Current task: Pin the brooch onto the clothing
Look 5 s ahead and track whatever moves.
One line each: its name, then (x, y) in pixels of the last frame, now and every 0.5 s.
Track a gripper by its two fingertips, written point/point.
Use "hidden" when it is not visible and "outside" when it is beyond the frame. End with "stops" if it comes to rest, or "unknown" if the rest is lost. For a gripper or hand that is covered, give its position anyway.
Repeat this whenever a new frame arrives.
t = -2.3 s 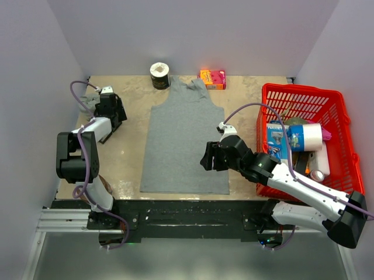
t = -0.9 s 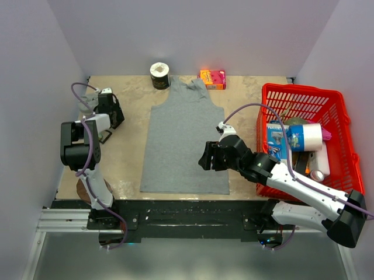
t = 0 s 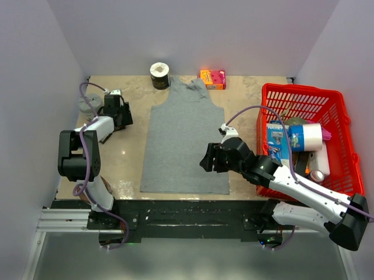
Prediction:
orange and gold brooch: hidden hidden hidden hidden hidden hidden (179, 137) (184, 142) stops
robot's left gripper: (117, 123)/(129, 121) (113, 125)/(128, 123) (113, 127)/(126, 125) (115, 126)/(125, 124) (122, 122)/(132, 121) (147, 123)/(156, 125) (175, 136)/(182, 144) (180, 139)/(186, 148) (181, 140)/(187, 149) (181, 140)/(187, 149) (179, 136)/(189, 151)
robot's right gripper: (201, 163)/(212, 162) (201, 163)/(212, 162) (201, 163)/(212, 162) (201, 163)/(212, 162) (201, 163)/(212, 162) (197, 145)/(208, 144) (190, 136)/(198, 135) (188, 136)/(192, 136) (186, 138)/(189, 137) (185, 140)/(185, 140) (186, 138)/(186, 138)

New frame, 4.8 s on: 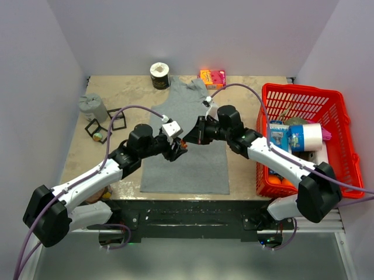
orange and gold brooch: (183, 143) (188, 140) (189, 142) (189, 144) (190, 144) (188, 137) hidden hidden hidden hidden (205, 137)
robot's left gripper: (180, 139)/(187, 150) (179, 133)/(185, 145) (186, 141)/(187, 148) (187, 143)/(187, 146) (187, 145)/(187, 145) (186, 139)/(186, 139) (184, 141)/(185, 141) (188, 145)/(188, 145) (189, 147)/(189, 148) (188, 148)/(190, 148) (183, 138)/(200, 149)
robot's right gripper: (184, 139)/(184, 139) (189, 135)/(189, 135) (190, 136)/(190, 136) (189, 138)/(189, 138) (189, 137)/(189, 137) (195, 130)/(204, 128) (180, 138)/(188, 139) (185, 136)/(191, 139) (188, 139)/(192, 141) (191, 141)/(192, 141) (205, 134)/(205, 134)

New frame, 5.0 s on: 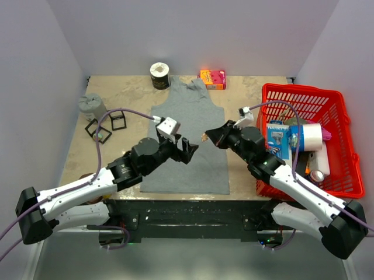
orange and gold brooch: (205, 137) (204, 138) (202, 142) (200, 144) (200, 146) (199, 148) (197, 149) (195, 147) (193, 145) (192, 146) (188, 147)
robot's left gripper: (181, 136)/(198, 145) (186, 139)/(197, 146) (193, 142)/(200, 147) (196, 143)/(200, 146) (198, 144)/(200, 146) (198, 146)/(198, 146) (195, 148)/(195, 148) (194, 146)/(194, 146) (193, 145)/(193, 145) (191, 146)/(191, 146) (188, 147)/(189, 147)
robot's right gripper: (207, 132)/(207, 132) (208, 131)/(208, 131) (205, 136)/(205, 136) (204, 138)/(204, 138) (201, 140)/(201, 140) (201, 140)/(201, 140) (199, 146)/(201, 142) (194, 148)/(198, 142) (194, 146)/(196, 144) (192, 145)/(193, 144) (188, 147)/(189, 146)

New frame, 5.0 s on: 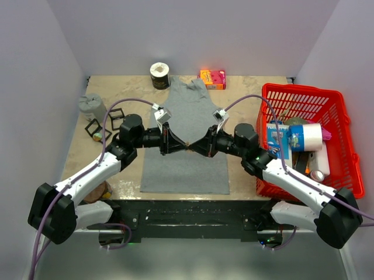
orange and gold brooch: (188, 147) (188, 150) (181, 143) (172, 136) (164, 129) (156, 121) (164, 117) (180, 114) (188, 113) (191, 114) (192, 115)
red basket of groceries: (309, 141) (309, 141) (309, 141) (309, 141) (309, 141) (309, 141) (306, 139) (302, 136) (301, 135) stops
robot's left gripper: (188, 147)/(189, 147) (188, 150)/(188, 150) (189, 152)/(189, 152) (188, 147)/(188, 148) (171, 133)/(171, 134) (151, 120)/(151, 120) (175, 126)/(175, 126) (182, 115)/(182, 116) (189, 114)/(189, 114) stops
robot's right gripper: (188, 147)/(189, 146) (188, 150)/(189, 149) (185, 153)/(188, 151) (191, 151)/(199, 143) (201, 136)/(213, 135) (195, 137)/(208, 136) (201, 123)/(208, 123) (199, 124)/(205, 124) (201, 123)/(207, 123) (203, 124)/(204, 125) (203, 124)/(203, 124)

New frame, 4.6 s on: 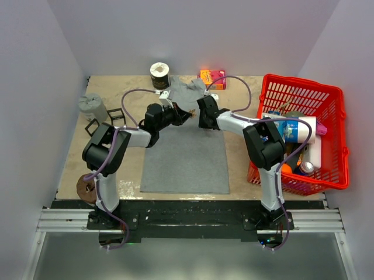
orange and gold brooch: (192, 114) (192, 115) (192, 116) (192, 117) (193, 118) (193, 118) (193, 118) (193, 118) (193, 119) (195, 121) (197, 123)
robot's left gripper: (190, 114)/(190, 114) (190, 114)/(190, 114) (190, 115)/(190, 115) (190, 117)/(191, 117) (190, 117)/(191, 117) (190, 117)/(191, 117) (190, 117)/(190, 117) (190, 120)/(190, 120) (191, 119)/(191, 119) (193, 121)/(193, 121) (195, 123)/(195, 123)

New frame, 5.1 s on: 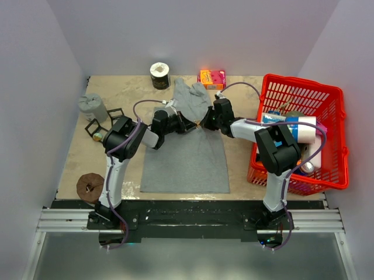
robot's right gripper: (201, 123)/(201, 123) (198, 117)/(206, 119) (204, 112)/(215, 115) (207, 117)/(217, 120) (209, 119)/(214, 122) (209, 123)/(211, 123) (207, 122)/(207, 122) stops

